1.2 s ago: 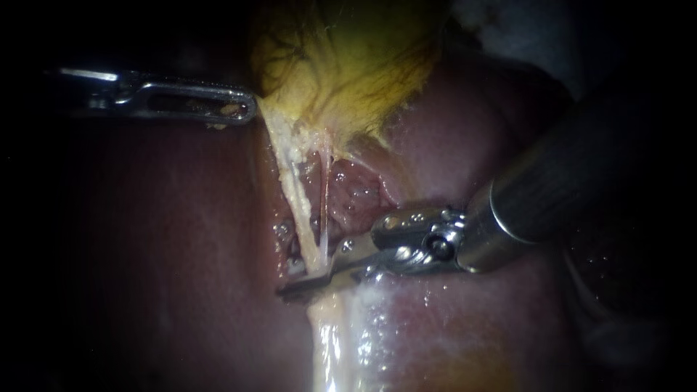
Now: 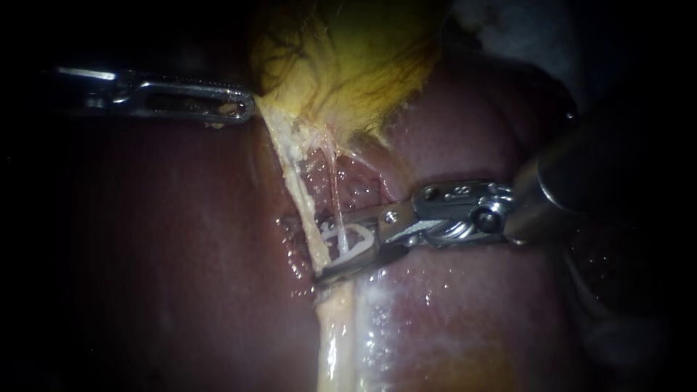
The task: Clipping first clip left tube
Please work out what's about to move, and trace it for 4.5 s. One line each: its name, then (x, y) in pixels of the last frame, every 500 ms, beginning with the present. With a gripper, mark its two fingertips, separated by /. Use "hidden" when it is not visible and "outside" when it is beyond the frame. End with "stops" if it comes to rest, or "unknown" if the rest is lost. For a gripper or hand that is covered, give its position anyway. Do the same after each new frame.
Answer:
white surgical clip: (345, 245) (371, 249) (385, 252) (374, 258) (358, 261) (343, 264) (328, 266) (323, 278) (315, 289) (306, 294)
thick cream tube (cystic duct): (307, 223) (306, 231) (306, 232) (306, 232) (305, 232) (304, 232) (304, 232) (302, 228) (298, 230) (296, 233)
right gripper: (322, 229)/(315, 280) (342, 239)/(347, 287) (352, 241)/(366, 296) (338, 246)/(358, 303) (325, 250)/(344, 304) (309, 256)/(329, 304) (294, 261)/(314, 305) (286, 272)/(310, 321) (277, 283)/(302, 332) (268, 296)/(284, 328)

